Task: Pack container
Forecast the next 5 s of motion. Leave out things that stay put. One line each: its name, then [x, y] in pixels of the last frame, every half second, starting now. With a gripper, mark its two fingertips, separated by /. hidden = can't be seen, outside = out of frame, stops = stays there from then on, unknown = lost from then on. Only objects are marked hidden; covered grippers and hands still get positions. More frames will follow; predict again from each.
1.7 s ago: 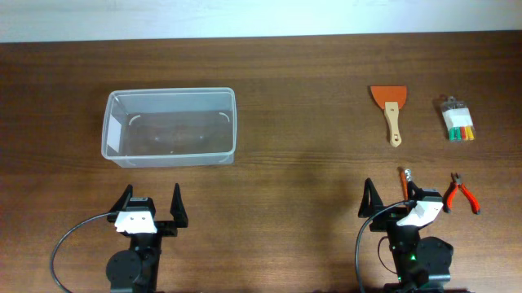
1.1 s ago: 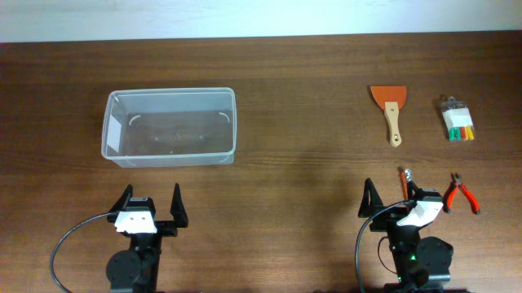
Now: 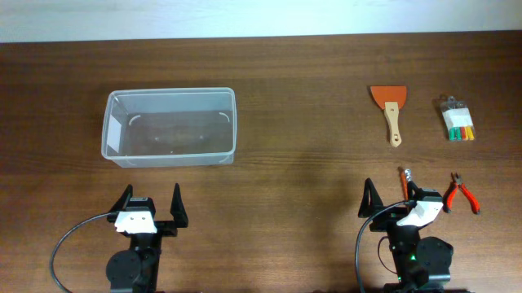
robot's left gripper: [130, 186]/[174, 185] [130, 186]/[174, 185] [130, 186]/[174, 185] [130, 186]/[174, 185] [130, 186]/[174, 185] [130, 187]/[173, 185] [130, 187]/[173, 185] [129, 186]/[173, 184] [138, 178]/[183, 184] [129, 95]/[179, 104] [116, 103]/[165, 102]
robot's right gripper: [367, 181]/[405, 183] [369, 180]/[407, 182] [367, 181]/[405, 183] [333, 202]/[364, 186] [327, 213]/[355, 184] [345, 159]/[378, 153] [344, 178]/[387, 185] [357, 169]/[406, 176] [353, 168]/[401, 173] [318, 169]/[365, 168] [256, 156]/[299, 145]

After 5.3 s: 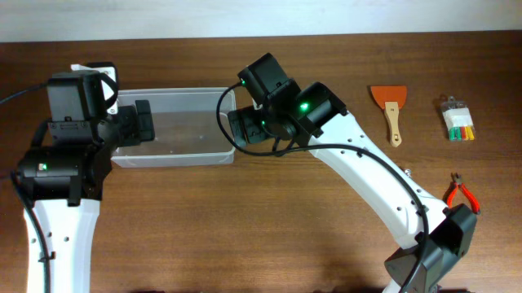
robot's left gripper: [89, 114]/[142, 109] [78, 116]/[132, 109] stops
robot's right gripper: [235, 130]/[276, 118] [228, 132]/[266, 121] [223, 123]/[260, 116] [219, 117]/[256, 114] [220, 123]/[257, 121] [222, 125]/[259, 122] [223, 130]/[259, 127] [219, 130]/[256, 127] [221, 131]/[258, 127] [224, 135]/[261, 131] [226, 136]/[254, 132]

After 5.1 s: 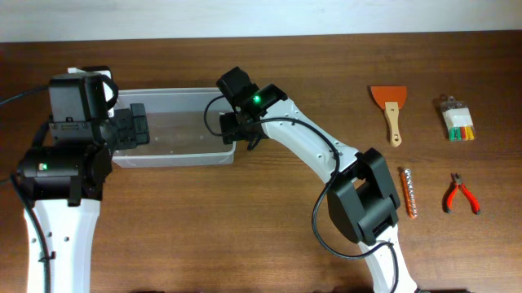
clear plastic container: [170, 127] [172, 128] [179, 138] [193, 141] [226, 142] [249, 149] [258, 151] [260, 156] [267, 160] [273, 165] [274, 171]
robot's right gripper: [226, 135]/[253, 132] [232, 132]/[243, 131] [239, 132]/[239, 132] [252, 133]/[252, 132] [290, 135]/[290, 134] [312, 137]/[313, 137] [320, 141]/[321, 141] [323, 149]/[324, 149] [337, 151]/[337, 151] [337, 164]/[337, 164] [335, 167]/[339, 167]

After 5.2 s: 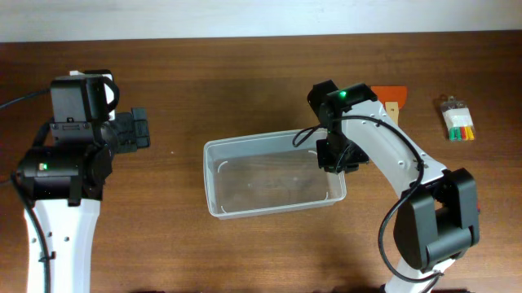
clear plastic container: [275, 173] [271, 166] [269, 163] [269, 166] [269, 168] [269, 168] [269, 165] stops
robot's right gripper: [337, 173]/[343, 173] [337, 178]/[339, 178] [335, 177]/[335, 177] [335, 176]/[335, 176] [336, 175]/[336, 175] [336, 174]/[336, 174] [335, 173]/[335, 173] [330, 169]/[335, 170] [330, 164]/[336, 164] [327, 140]/[372, 135] [380, 126]/[426, 124]

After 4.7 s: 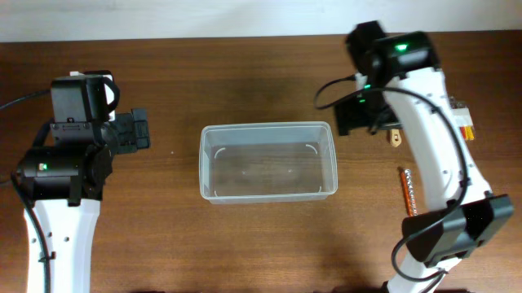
robot's right gripper: [349, 133]/[394, 128] [385, 103]/[431, 100] [387, 90]/[427, 84] [372, 110]/[407, 105] [378, 117]/[413, 117] [376, 121]/[411, 122] [374, 123]/[408, 124] stops

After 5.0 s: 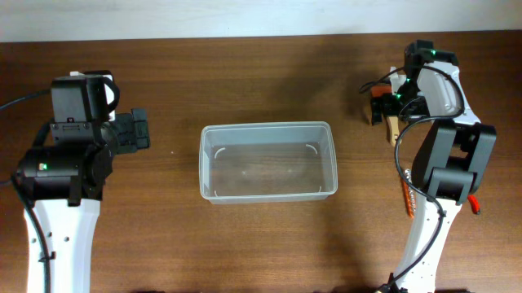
orange scraper with wooden handle: [390, 113] [390, 113] [390, 113] [391, 115] [391, 115] [391, 115] [391, 114] [391, 114] [391, 114] [394, 111] [392, 82]
robot's right gripper: [373, 123]/[406, 122] [372, 123]/[405, 122] [372, 123]/[405, 122] [375, 127]/[408, 127] [375, 127]/[408, 126] [376, 127]/[406, 126] [380, 125]/[402, 124] [383, 124]/[397, 123] [387, 126]/[393, 126] [389, 131]/[392, 131] [388, 94]/[392, 94]

